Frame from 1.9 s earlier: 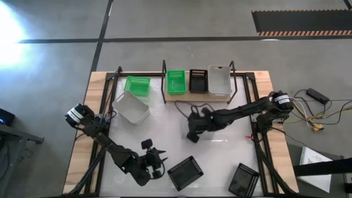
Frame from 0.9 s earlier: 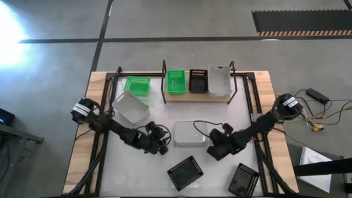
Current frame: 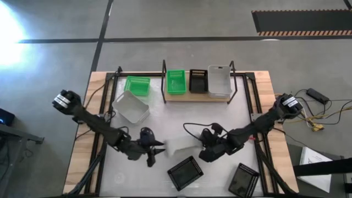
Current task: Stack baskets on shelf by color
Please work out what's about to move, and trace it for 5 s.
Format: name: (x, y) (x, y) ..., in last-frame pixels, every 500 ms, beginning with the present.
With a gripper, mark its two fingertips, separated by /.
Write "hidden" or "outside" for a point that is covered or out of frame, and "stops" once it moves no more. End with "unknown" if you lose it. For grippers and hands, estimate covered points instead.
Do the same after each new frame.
gray plastic basket: (183, 144) (175, 142) (169, 137) (170, 137) (168, 139) (162, 140) (153, 141) (149, 142) stops
robot's left gripper: (165, 144)/(166, 148) (158, 144)/(159, 148) (152, 140)/(154, 143) (148, 143)/(150, 147) (149, 146)/(150, 150) (147, 154)/(148, 159) (144, 153)/(145, 159) (142, 160)/(142, 166) (158, 179)/(157, 185) (172, 186)/(168, 191) (178, 178)/(175, 181)
robot's right gripper: (200, 140)/(200, 140) (189, 131)/(189, 131) (184, 127)/(184, 127) (195, 127)/(196, 125) (186, 140)/(189, 134) (178, 129)/(178, 129) (160, 122)/(160, 122) (155, 126)/(156, 122) (190, 170)/(190, 164) (213, 181)/(213, 178) (213, 180)/(213, 178)

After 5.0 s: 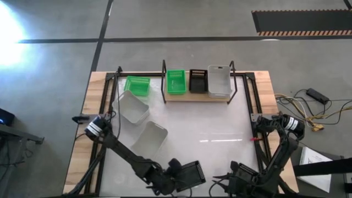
black perforated basket: (188, 176) (199, 152) (205, 102) (197, 76) (199, 79) (196, 81) stops
robot's left gripper: (178, 178)/(175, 181) (193, 163)/(193, 163) (202, 114)/(202, 114) (197, 85)/(197, 85) (197, 88)/(197, 88) (195, 90)/(195, 90) (195, 89)/(195, 92) (189, 97)/(189, 102) (162, 155)/(160, 161) (129, 154)/(130, 159) (153, 160)/(154, 165)
robot's right gripper: (213, 180)/(213, 178) (213, 182)/(214, 180) (212, 184)/(213, 182) (209, 191)/(210, 189) (209, 193)/(209, 191) stops

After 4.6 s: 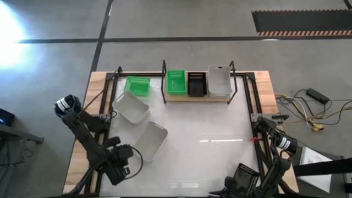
gray plastic basket: (150, 141) (152, 141) (154, 140) (161, 141) (167, 143) (168, 144) (169, 144) (175, 140) (184, 137) (186, 141) (186, 141)
robot's left gripper: (126, 154)/(128, 158) (163, 160)/(163, 165) (150, 146)/(150, 152) (144, 150)/(146, 155) (180, 148)/(180, 153) (167, 127)/(167, 133) (169, 122)/(168, 129) (168, 127)/(168, 127) (171, 132)/(171, 132) (165, 129)/(167, 134) (166, 135)/(167, 138)
robot's right gripper: (209, 196)/(209, 194) (207, 194)/(208, 192) (207, 194)/(208, 192) (207, 194)/(208, 192) (207, 193)/(207, 191) (206, 193)/(207, 191) (206, 193)/(207, 191) (207, 192)/(207, 190) (207, 191)/(207, 189) (206, 191)/(206, 189) (198, 173)/(198, 172)

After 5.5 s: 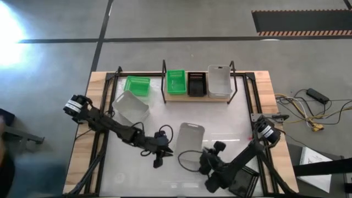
gray plastic basket: (189, 142) (190, 141) (190, 142) (190, 142) (192, 137) (204, 111) (216, 84) (222, 71) (219, 78) stops
robot's left gripper: (174, 152)/(173, 154) (171, 155)/(171, 157) (172, 155)/(172, 157) (175, 159)/(176, 161) (176, 159)/(176, 162) (176, 159)/(176, 161) (179, 153)/(180, 155) (183, 149)/(183, 151) stops
robot's right gripper: (203, 150)/(204, 149) (209, 152)/(209, 151) (183, 167)/(184, 162) (182, 159)/(183, 154) (186, 162)/(186, 161) (199, 154)/(199, 154) (213, 107)/(213, 107) (224, 86)/(224, 86) (218, 94)/(218, 94) (216, 93)/(216, 90) (216, 91)/(216, 91)

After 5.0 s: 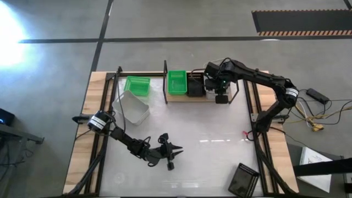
robot's left gripper: (183, 148)/(183, 150) (183, 148)/(183, 150) (183, 148)/(184, 151) (184, 146)/(184, 149) (184, 147)/(185, 149) (185, 147)/(185, 149) (185, 148)/(185, 150) (176, 159)/(176, 161) (154, 150)/(154, 153) (140, 115)/(143, 118) (145, 91)/(152, 95)
robot's right gripper: (216, 91)/(216, 91) (214, 91)/(214, 91) (215, 90)/(216, 87) (211, 100)/(211, 98) (217, 96)/(218, 95) (213, 100)/(214, 99) (202, 135)/(202, 134) (195, 156)/(195, 155) (199, 176)/(200, 175) (209, 178)/(209, 177) (208, 180)/(209, 179)

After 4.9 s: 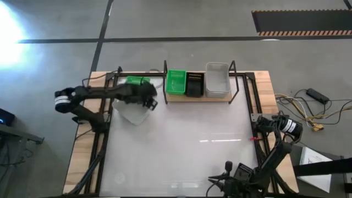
green plastic basket: (137, 86) (137, 86) (137, 86) (139, 78) (165, 82) (182, 81) (181, 74) (179, 76) (180, 78) (180, 80) (178, 82)
robot's left gripper: (143, 95)/(150, 100) (146, 86)/(153, 90) (147, 92)/(149, 93) (143, 92)/(143, 92) (166, 95)/(166, 95) (182, 92)/(182, 92) (178, 86)/(178, 86) (172, 84)/(172, 84) (174, 87)/(174, 87) (175, 90)/(175, 90) (176, 89)/(175, 91)

